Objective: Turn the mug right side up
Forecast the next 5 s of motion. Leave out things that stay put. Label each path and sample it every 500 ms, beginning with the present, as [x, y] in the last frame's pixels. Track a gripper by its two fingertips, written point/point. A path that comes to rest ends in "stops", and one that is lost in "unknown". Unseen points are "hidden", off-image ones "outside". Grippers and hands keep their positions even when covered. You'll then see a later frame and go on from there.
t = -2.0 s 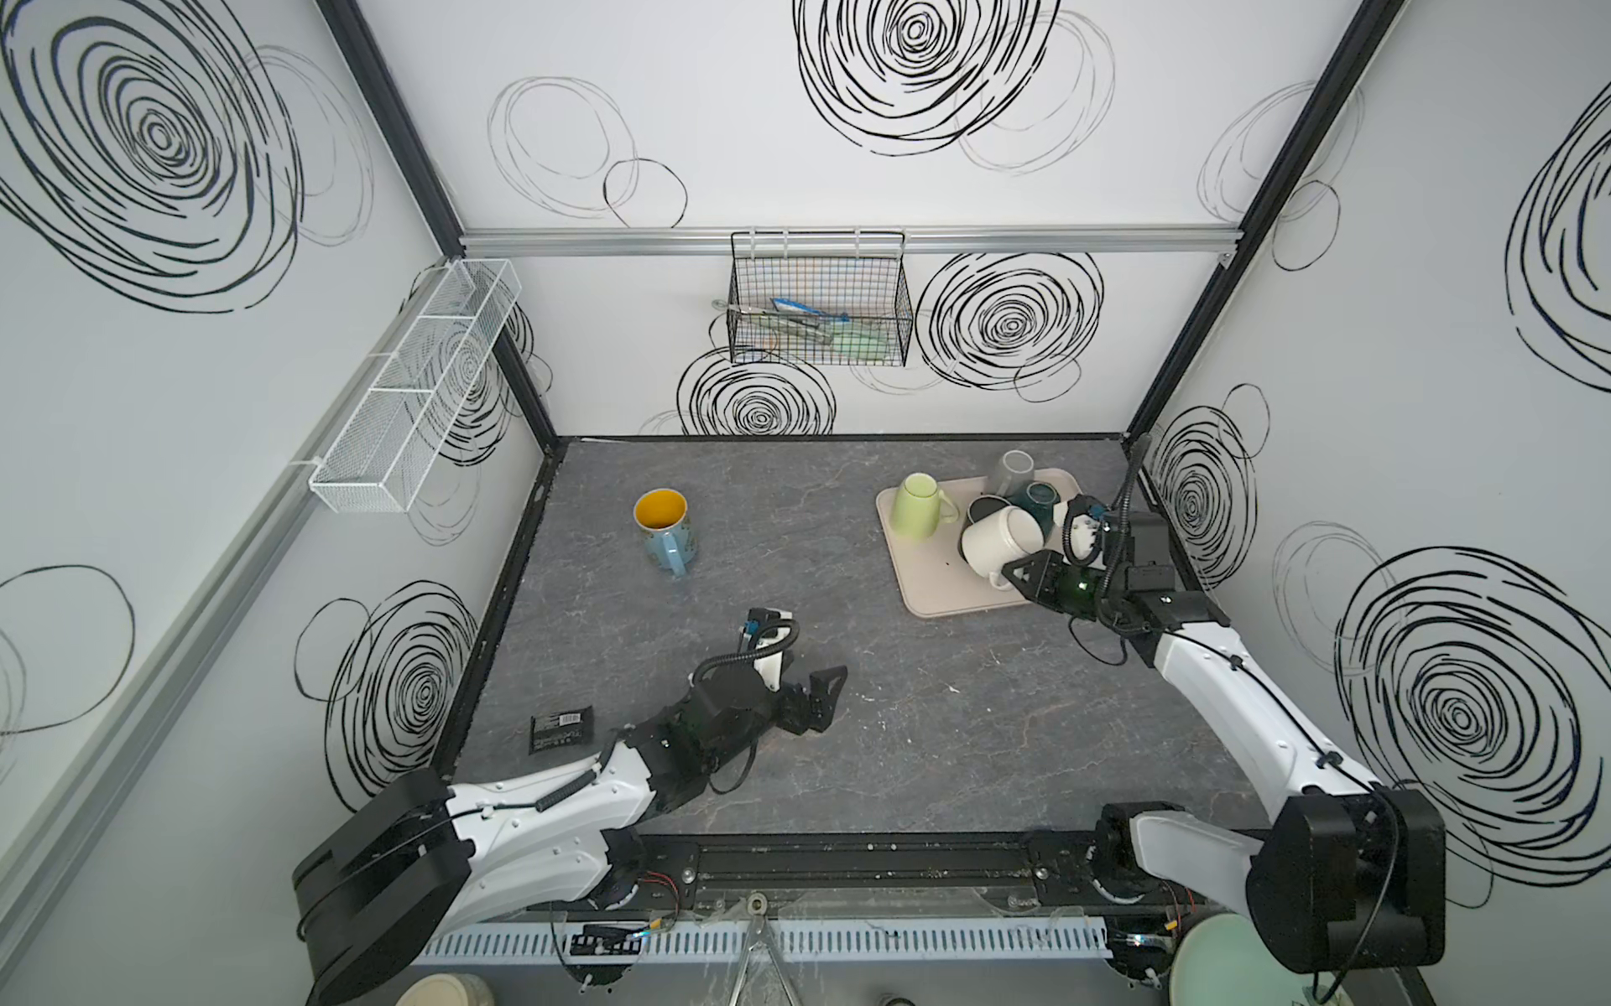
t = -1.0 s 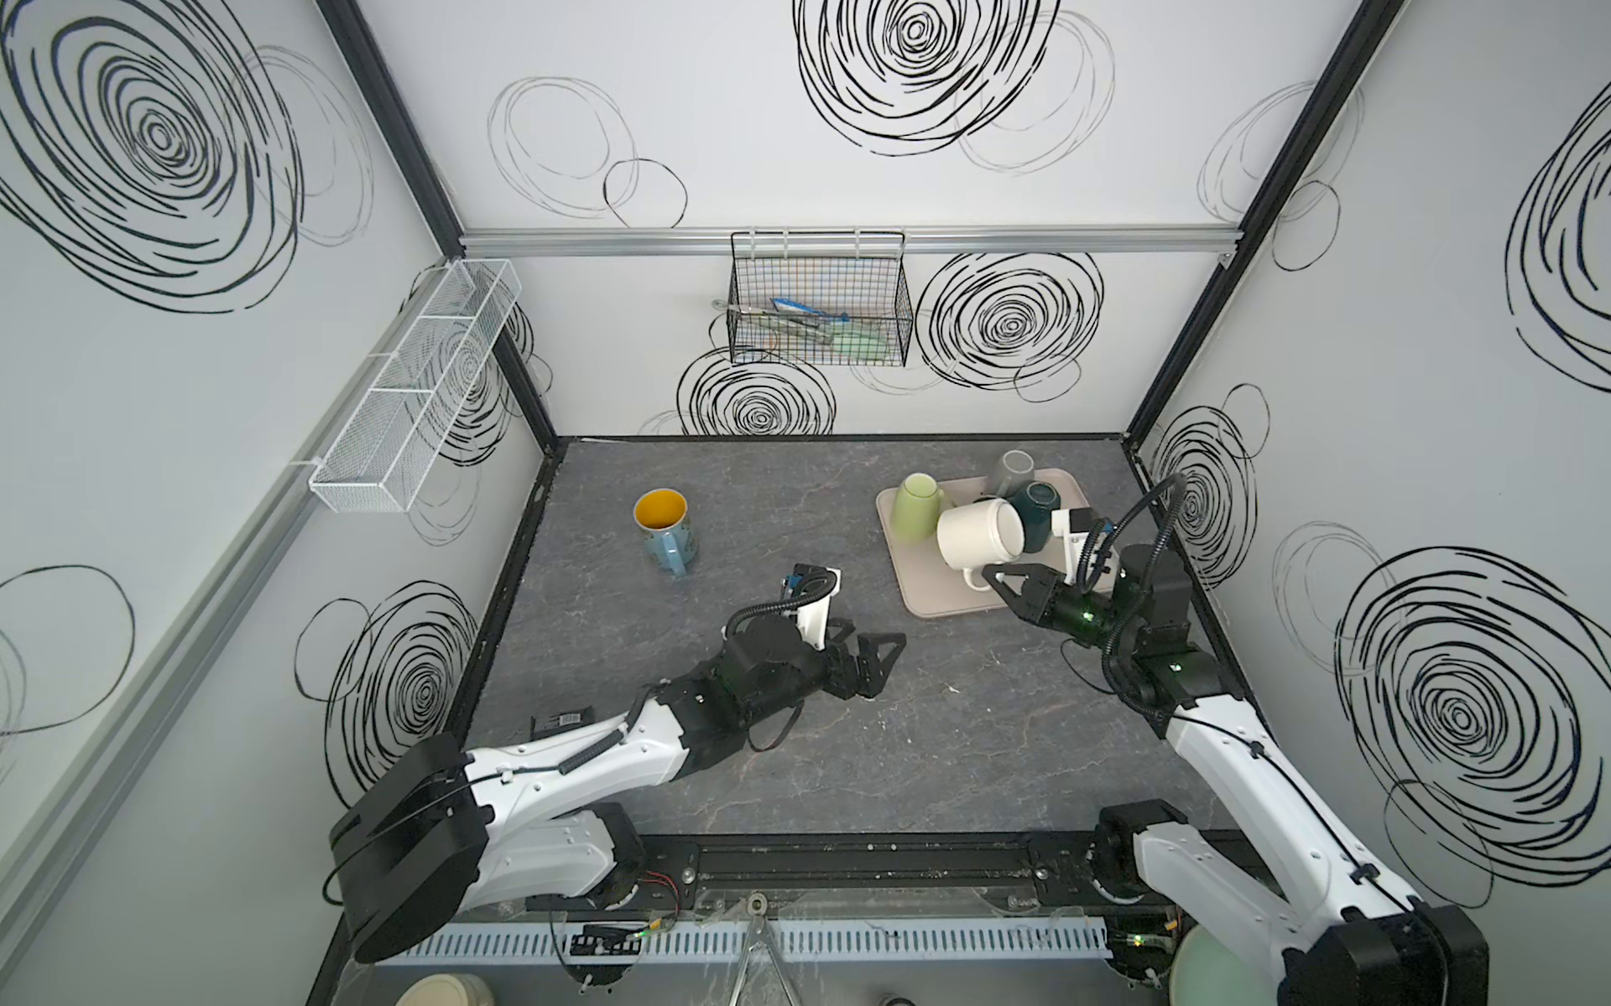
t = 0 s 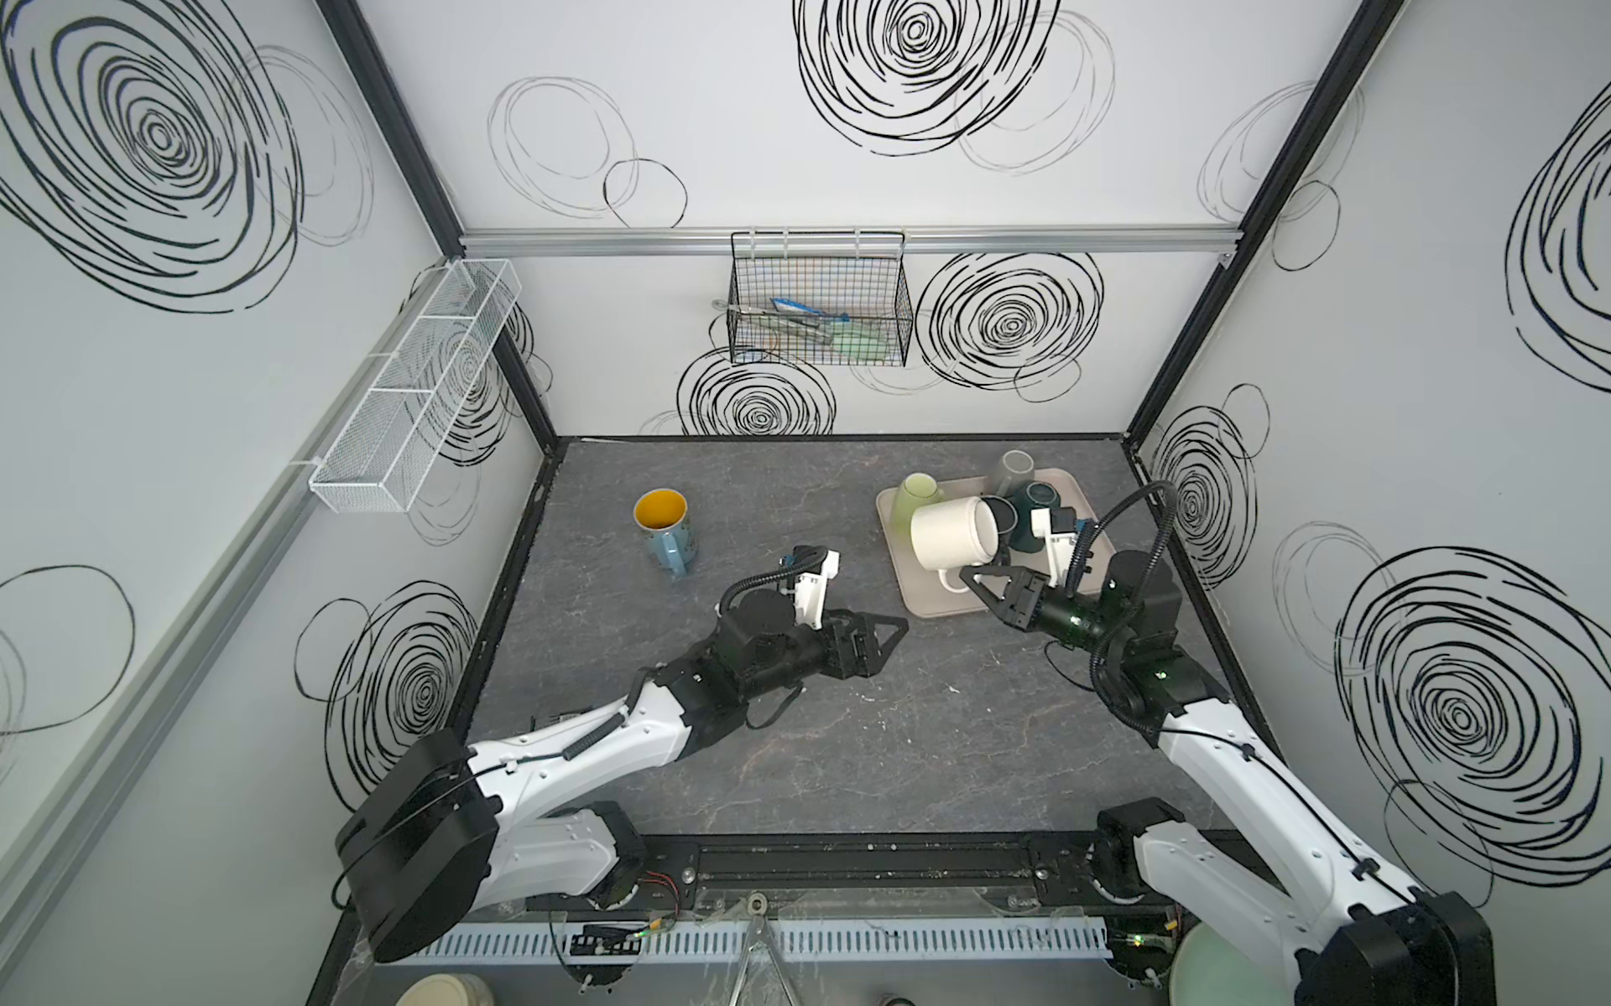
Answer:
white mug with red interior: [954, 536] [944, 538] [928, 542] [917, 542] [911, 538] [906, 533] stops
left gripper: [909, 621]/[899, 634] [915, 611]/[907, 621] [921, 593]/[913, 604] [924, 581]/[917, 591] [926, 576]/[919, 586] [924, 571]/[916, 581] [916, 566]/[909, 576] [907, 563]/[904, 573] [898, 561]/[899, 571] stops
right gripper: [959, 568]/[964, 578] [951, 570]/[956, 581] [935, 574]/[940, 582] [924, 574]/[929, 583] [919, 571]/[924, 581] [914, 568]/[919, 578] [909, 563]/[911, 573] stops

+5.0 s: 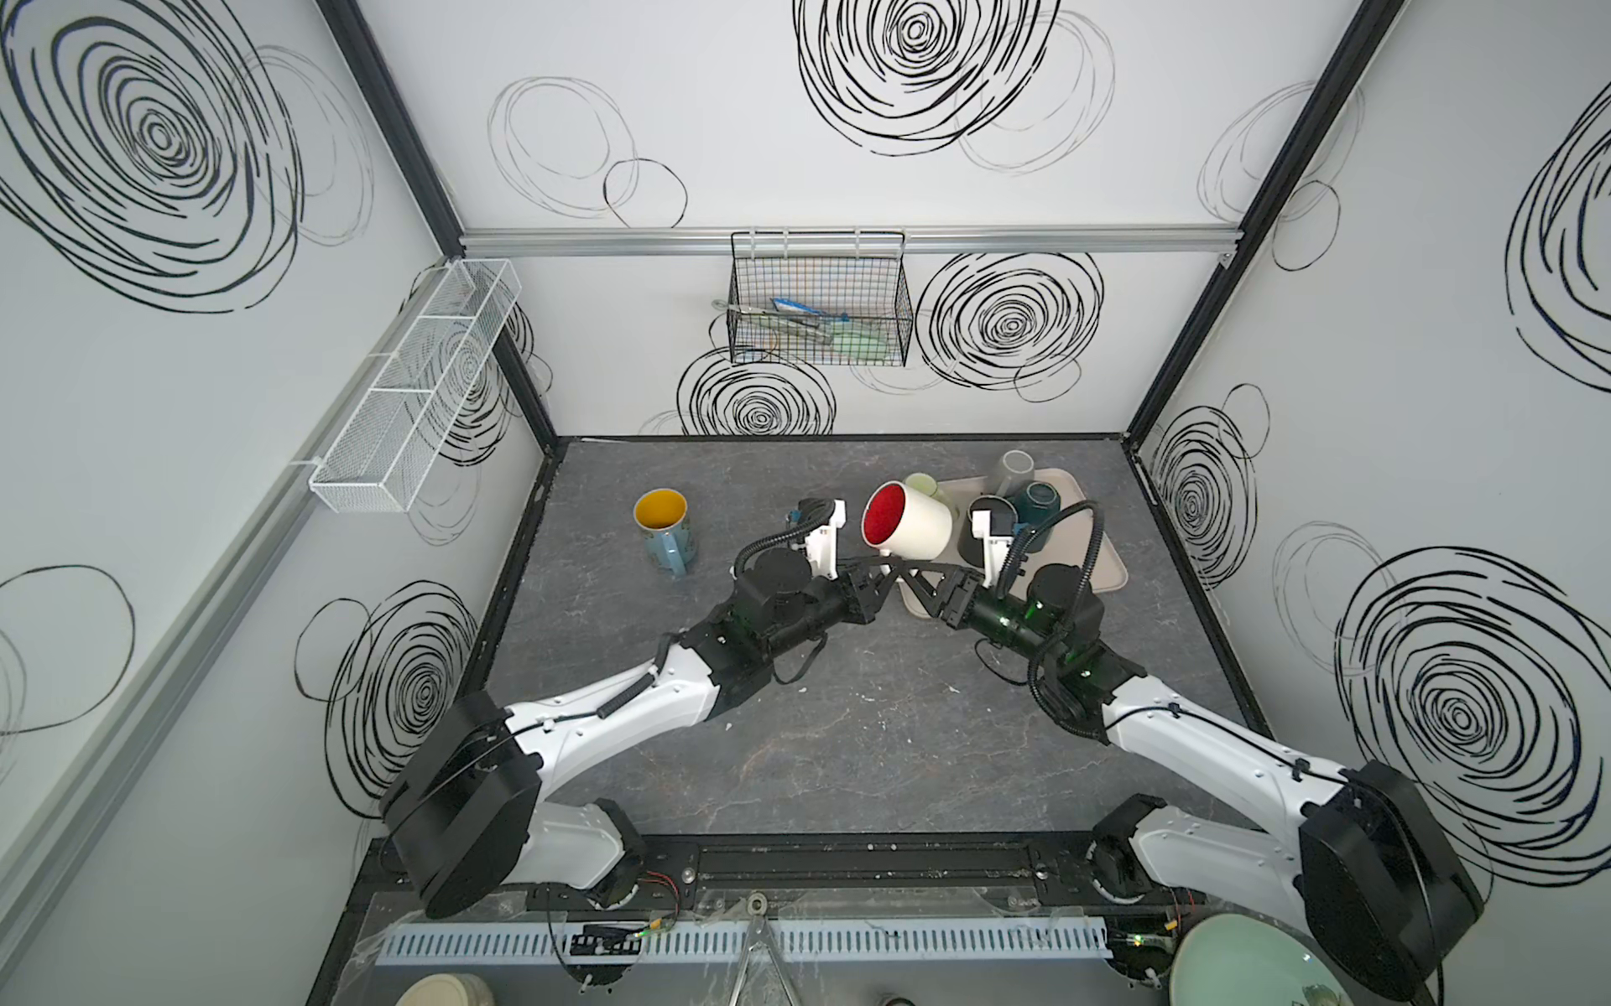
left gripper: [889, 561]/[896, 571] [889, 562]/[896, 571] [889, 563]/[896, 571] [889, 563]/[896, 571] [886, 565]/[894, 572] [883, 566]/[891, 573] [845, 560]/[855, 564] [798, 548]/[811, 548] [750, 536]/[768, 531] stops
right gripper: [901, 558]/[904, 568] [906, 560]/[905, 570] [911, 562]/[907, 572] [916, 563]/[909, 573] [928, 562]/[914, 572] [939, 561]/[919, 571] [949, 576]/[925, 585] [964, 605]/[937, 612] [979, 634]/[949, 639] stops

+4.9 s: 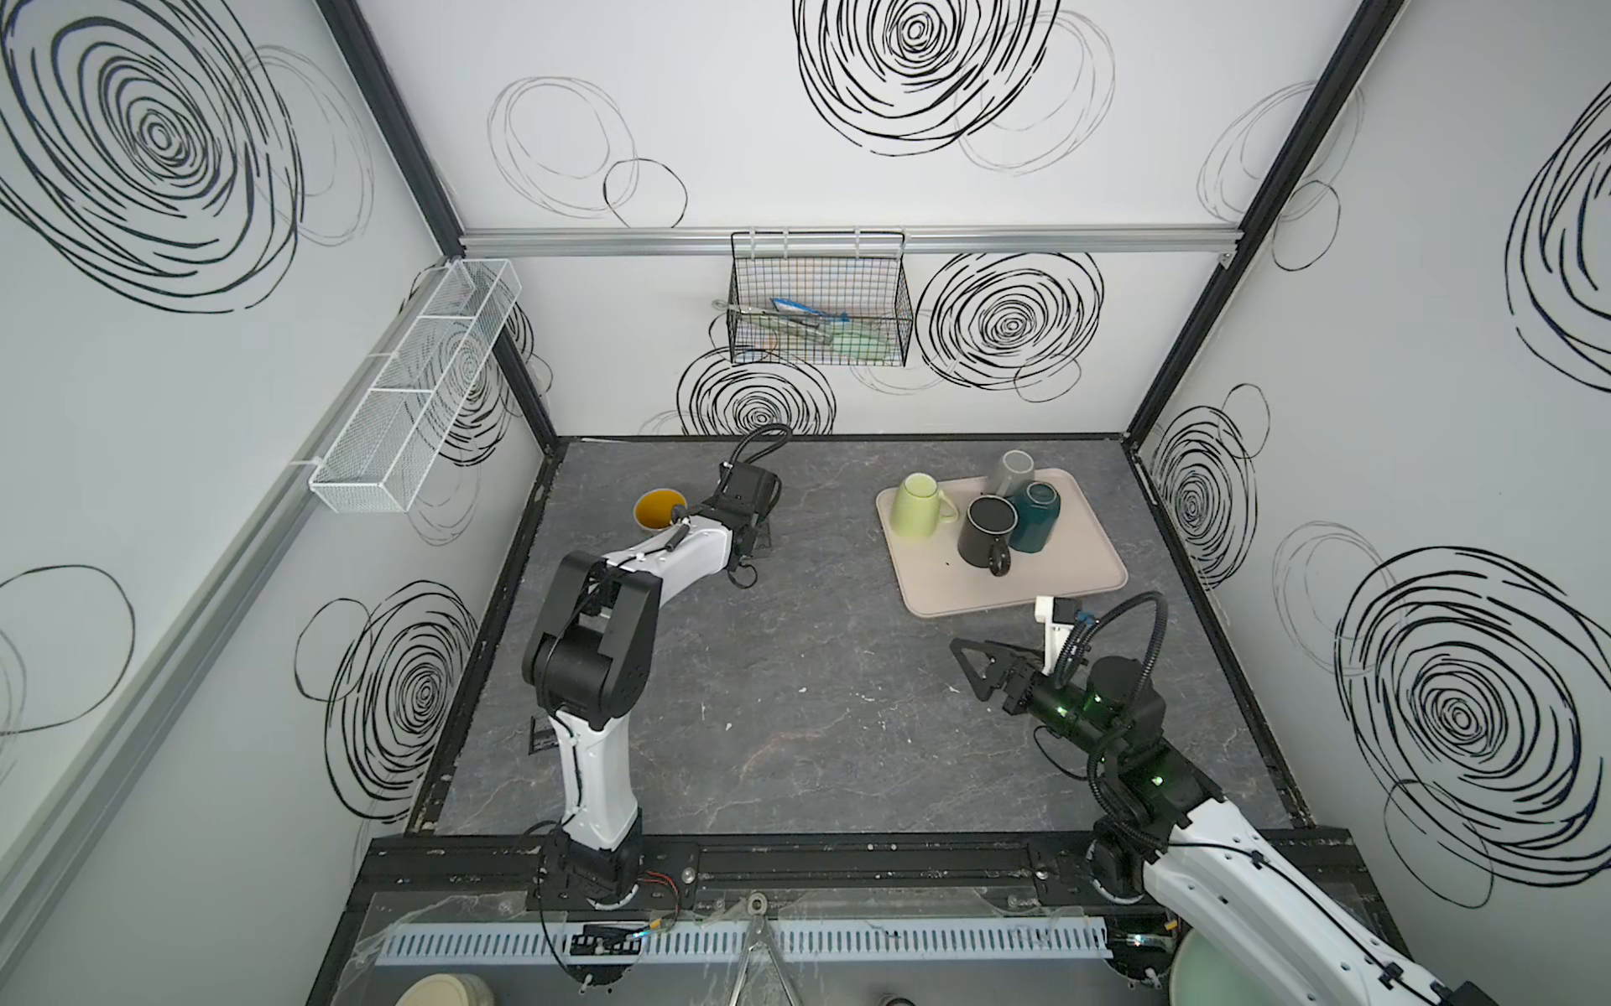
left gripper: [748, 543]/[768, 536] [771, 559]/[791, 551] [794, 574]/[814, 567] [813, 596]/[826, 599] [818, 628]/[816, 652] [818, 642]/[809, 674] stops
right gripper: [982, 639]/[951, 641] [991, 637]/[964, 638] [1001, 635]/[977, 636] [1008, 625]/[986, 628] [1007, 588]/[992, 599] [1014, 548]/[1004, 564] [1016, 538]/[1006, 557] [1004, 541]/[996, 563] stops

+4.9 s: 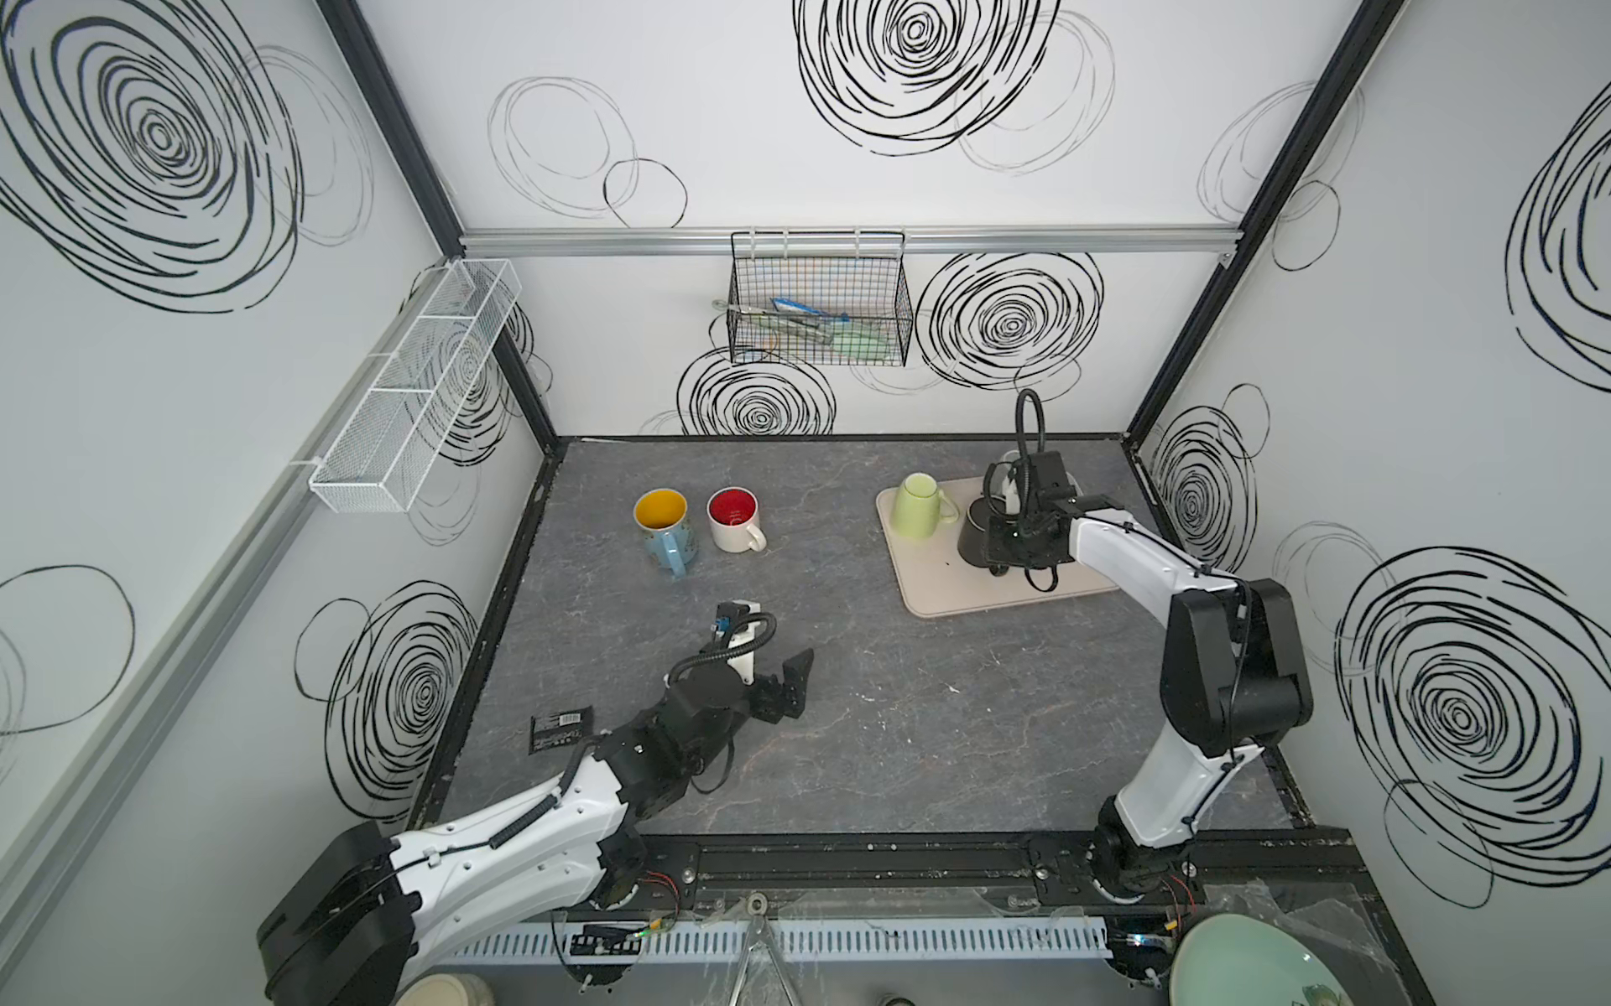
black mug: [987, 533] [984, 533] [982, 533] [980, 541] [972, 538] [961, 529] stops
left gripper: [813, 649]/[803, 682] [813, 651]/[803, 682] [815, 651]/[805, 683] [815, 653]/[805, 684] [815, 655]/[805, 686] [817, 656]/[807, 688] [819, 656]/[808, 689] [833, 646]/[824, 677] [856, 636]/[846, 664] [881, 624]/[870, 650] [906, 611]/[894, 635]
right gripper: [1002, 551]/[992, 566] [999, 556]/[989, 566] [996, 558]/[986, 566] [993, 566]/[983, 573] [983, 565]/[974, 574] [973, 557]/[969, 568] stops

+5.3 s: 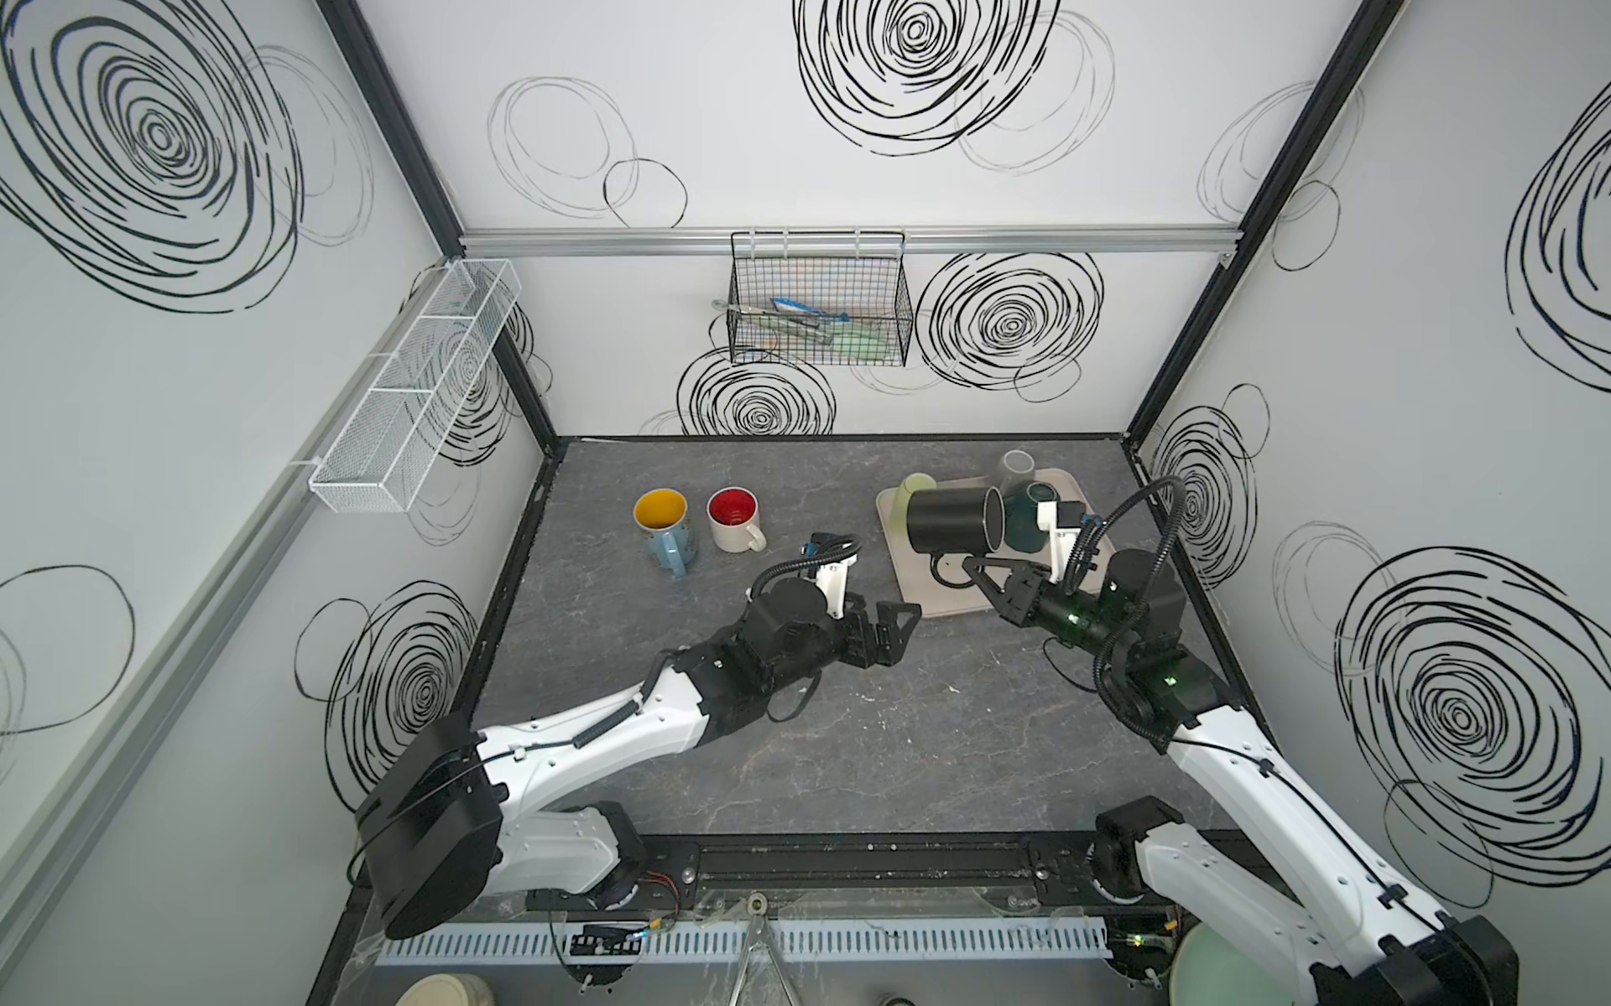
black mug: [954, 523] [948, 528] [944, 537] [942, 534] [936, 533] [931, 531] [926, 529] [927, 526] [932, 524] [936, 521] [895, 523]
left gripper: [921, 604]/[909, 626] [925, 580]/[913, 605] [921, 567]/[923, 586] [931, 564]/[931, 578] [935, 564]/[934, 577] [936, 563]/[932, 576] [936, 562]/[930, 574] [935, 560]/[928, 572] [932, 558]/[927, 570] [929, 556]/[926, 568] [890, 558]/[892, 570]

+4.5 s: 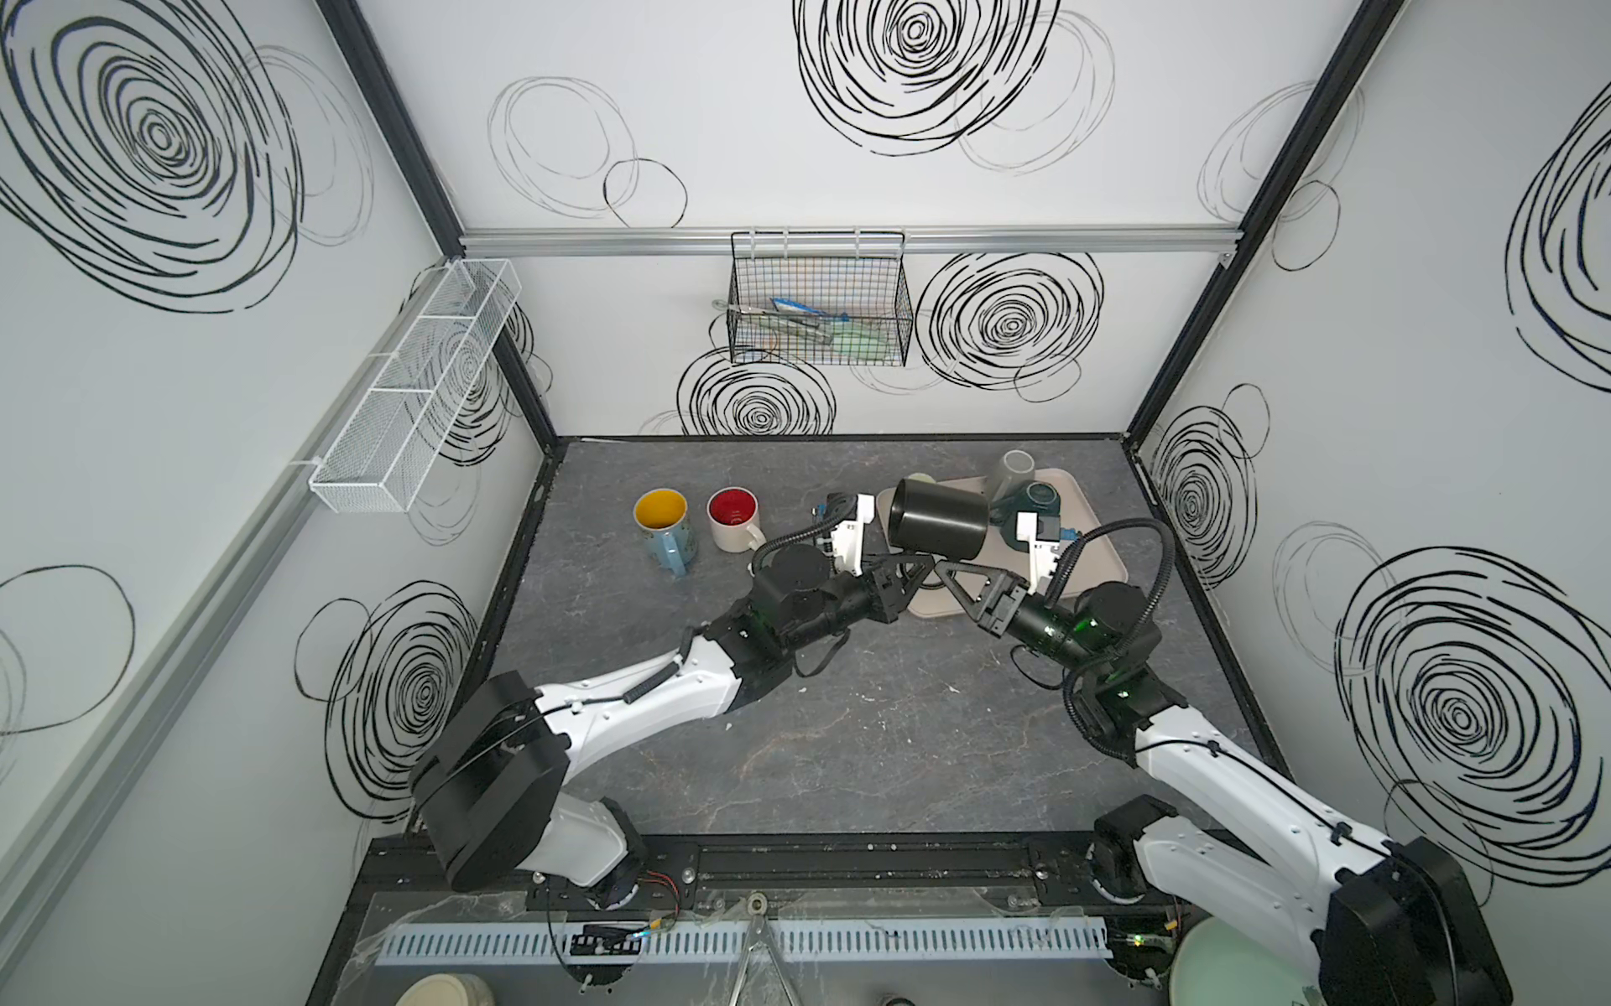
black mug: [936, 521] [895, 523] [854, 525] [756, 524] [644, 522] [596, 525] hidden hidden hidden [609, 558] [609, 558]
left gripper: [929, 556]/[926, 568] [890, 558]/[892, 570] [851, 560]/[858, 571] [759, 559]/[769, 564] [654, 557]/[667, 556] [609, 561]/[624, 559] [611, 575]/[626, 571] [619, 591]/[634, 586] [612, 596]/[644, 581] [630, 566]/[667, 583] [755, 570]/[779, 589]
right gripper: [941, 561]/[936, 568] [953, 562]/[940, 574] [964, 563]/[943, 580] [976, 581]/[950, 596] [987, 602]/[958, 614] [992, 620]/[960, 630] [992, 631]/[958, 641] [992, 639]/[957, 649] [994, 639]/[957, 649] [1007, 639]/[962, 641] [1017, 630]/[977, 626]

